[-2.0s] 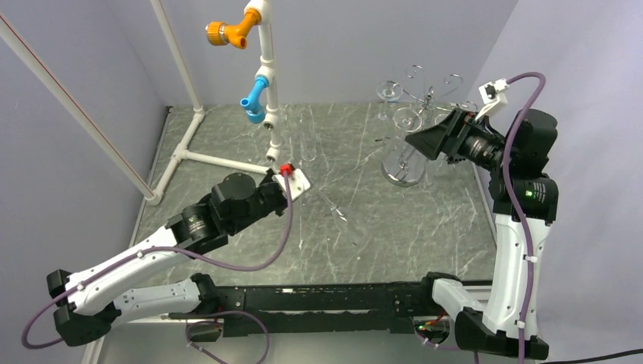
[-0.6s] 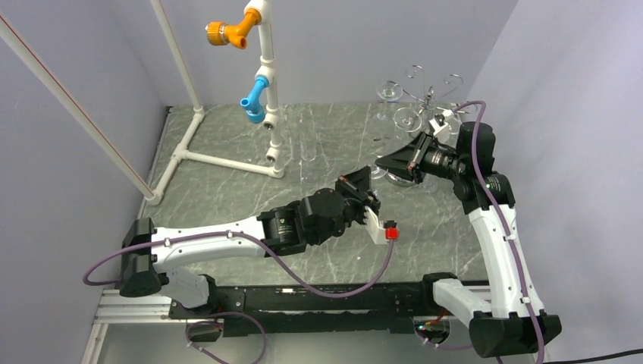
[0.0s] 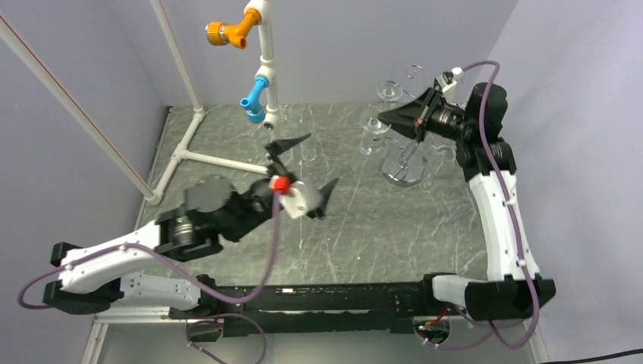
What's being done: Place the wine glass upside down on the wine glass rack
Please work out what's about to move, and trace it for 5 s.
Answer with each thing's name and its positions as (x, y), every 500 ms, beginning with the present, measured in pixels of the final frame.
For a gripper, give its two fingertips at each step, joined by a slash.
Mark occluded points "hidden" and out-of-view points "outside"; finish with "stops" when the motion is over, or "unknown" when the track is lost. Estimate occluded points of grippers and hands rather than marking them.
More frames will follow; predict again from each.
clear stemmed glass: (363, 151) (346, 93) (354, 66) (391, 76) (401, 85) (409, 92) (414, 92) (411, 91) (405, 90) (405, 94) (405, 97)
robot's left gripper: (313, 136)/(339, 177) (286, 151)/(316, 186) (286, 156)/(317, 188) (290, 163)/(320, 194) (288, 167)/(317, 197) (288, 167)/(317, 197) stops
robot's right gripper: (379, 116)/(379, 117) (361, 57)/(361, 57) (371, 34)/(371, 34) (403, 48)/(403, 48) (415, 53)/(415, 54) (423, 64)/(423, 65) (428, 61)/(428, 61) (423, 61)/(423, 61) (415, 60)/(415, 60) (414, 66)/(415, 68) (416, 64)/(420, 71)

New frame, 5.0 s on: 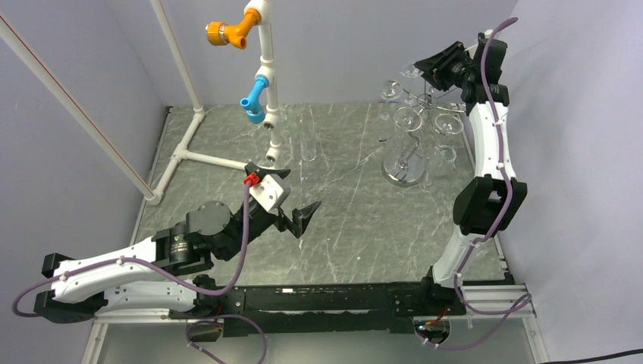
clear wine glass: (437, 167) (437, 167) (437, 167) (437, 167) (437, 167) (437, 167) (437, 167) (442, 169) (450, 172) stops
robot's left gripper: (292, 171)/(320, 200) (292, 171)/(321, 200) (290, 173)/(320, 197) (268, 168)/(299, 184) (272, 172)/(302, 191) (271, 173)/(301, 190) (272, 174)/(301, 190) (274, 174)/(304, 188) (277, 173)/(306, 187) (280, 173)/(309, 186) (284, 178)/(312, 189)
robot's right gripper: (417, 64)/(420, 71) (421, 62)/(428, 72) (446, 62)/(469, 61) (487, 116)/(512, 121) (466, 155)/(479, 164) (452, 155)/(461, 161) (455, 156)/(457, 158) (463, 159)/(464, 159) (472, 166)/(473, 166) stops

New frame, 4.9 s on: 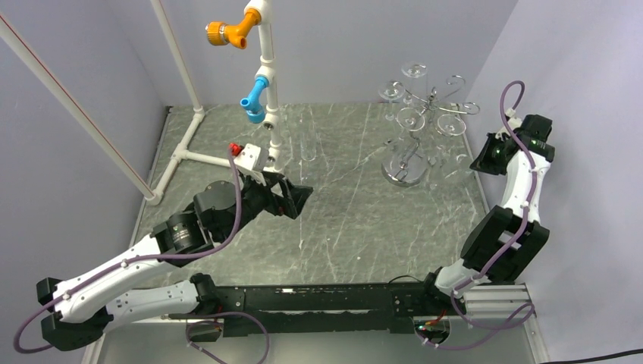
clear wine glass: (450, 174) (437, 183) (419, 192) (392, 195) (389, 191) (377, 190) (357, 205) (361, 189) (369, 170) (359, 148) (397, 39)
robot's left gripper: (283, 175)/(311, 187) (301, 193)/(324, 197) (316, 197)/(336, 195) (346, 202)/(360, 198) (359, 204)/(362, 202) (335, 202)/(335, 202) (308, 180)/(308, 180) (359, 162)/(359, 162) (362, 155)/(362, 155) (350, 146)/(356, 174) (263, 131)/(302, 164)
robot's right gripper: (472, 167)/(473, 167) (457, 185)/(458, 185) (444, 187)/(445, 187) (418, 185)/(419, 185) (416, 176)/(417, 176) (409, 182)/(429, 171) (402, 166)/(416, 151) (386, 143)/(392, 147) (368, 158)/(370, 161) (366, 138)/(366, 138) (404, 41)/(404, 41)

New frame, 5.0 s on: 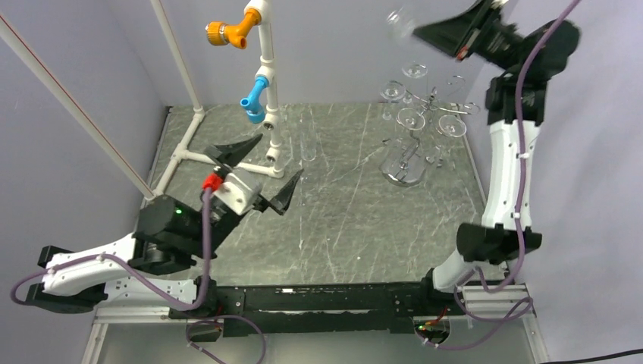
clear wine glass: (400, 30) (470, 25) (456, 59) (436, 81) (434, 87) (437, 95) (448, 98) (450, 98) (447, 95) (445, 100) (444, 101)
robot's left gripper: (267, 136)/(305, 168) (277, 155)/(312, 183) (277, 160)/(311, 186) (273, 163)/(308, 188) stops
robot's right gripper: (415, 29)/(415, 29) (479, 16)/(479, 16) (463, 44)/(463, 44) (439, 62)/(439, 62) (442, 68)/(442, 68) (447, 78)/(447, 78) (458, 82)/(458, 82) (463, 79)/(463, 79) (456, 75)/(456, 76) (455, 66)/(456, 80) (453, 64)/(455, 83)

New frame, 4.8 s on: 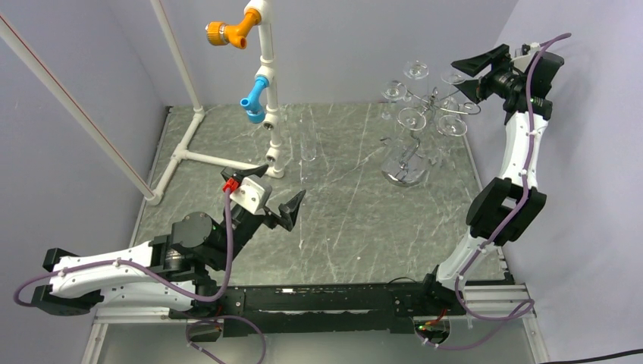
white pipe frame with taps: (241, 106) (241, 106) (241, 106) (241, 106) (251, 97) stops
robot's left gripper: (270, 166)/(305, 189) (271, 166)/(306, 188) (279, 156)/(312, 173) (281, 144)/(312, 152) (292, 114)/(323, 118) (283, 138)/(313, 143) (271, 147)/(300, 146) (252, 179)/(277, 171) (250, 188)/(275, 180) stops
robot's right gripper: (453, 64)/(455, 82) (451, 65)/(453, 85) (459, 65)/(461, 84) (473, 70)/(478, 84) (513, 97)/(537, 100) (499, 107)/(520, 105) (379, 126)/(395, 103) (320, 131)/(336, 121) (312, 123)/(321, 119) (312, 126)/(316, 124) (317, 126)/(317, 126)

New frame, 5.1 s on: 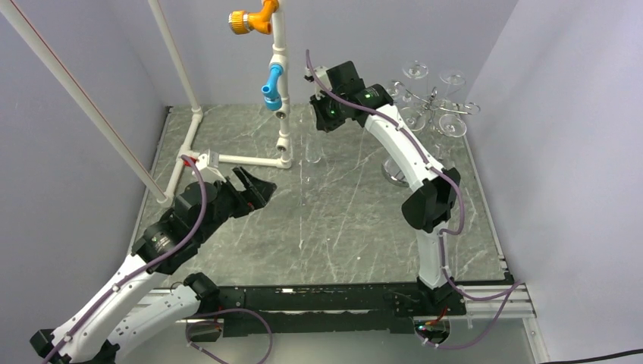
tall clear flute glass: (311, 154) (311, 168) (309, 176) (307, 179) (307, 180) (300, 207) (311, 190) (346, 192) (357, 189) (357, 186) (379, 181)
robot's left gripper: (251, 194)/(274, 185) (267, 214)/(285, 202) (276, 214)/(286, 200) (280, 210)/(285, 201) (276, 204)/(276, 204) (248, 196)/(248, 196) (309, 163)/(309, 163) (349, 167)/(349, 167) (358, 164)/(358, 164) (358, 163)/(358, 163) (339, 143)/(358, 179)
robot's right gripper: (318, 128)/(318, 128) (326, 137)/(326, 137) (325, 146)/(325, 146) (325, 147)/(325, 146) (326, 150)/(330, 147) (368, 164)/(383, 139) (357, 146)/(368, 145) (354, 143)/(360, 156) (354, 145)/(356, 152) (354, 150)/(354, 151) (384, 147)/(384, 147)

